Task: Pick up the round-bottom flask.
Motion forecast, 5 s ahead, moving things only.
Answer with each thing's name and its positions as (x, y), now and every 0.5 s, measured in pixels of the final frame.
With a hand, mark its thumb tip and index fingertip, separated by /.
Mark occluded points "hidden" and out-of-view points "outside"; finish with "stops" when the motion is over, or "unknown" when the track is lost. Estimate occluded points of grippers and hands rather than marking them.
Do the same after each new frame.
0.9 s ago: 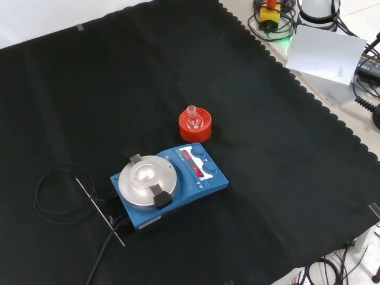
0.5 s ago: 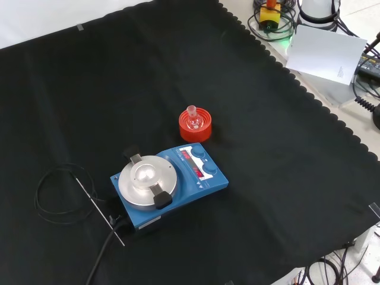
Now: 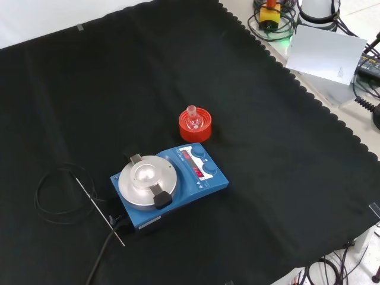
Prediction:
white five-fingered robot hand: outside outside outside outside (197, 59)/(165, 56) (200, 71)/(169, 70) (202, 84)/(173, 83) (204, 97)/(175, 99) (201, 108)/(173, 110) (200, 110)/(174, 113) (201, 112)/(176, 115)

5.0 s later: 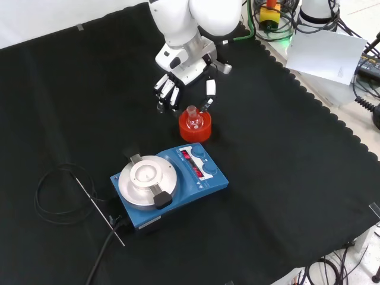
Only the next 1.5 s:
white five-fingered robot hand: (201, 112)/(176, 115) (201, 113)/(180, 116) (201, 113)/(184, 116) (202, 115)/(188, 115)

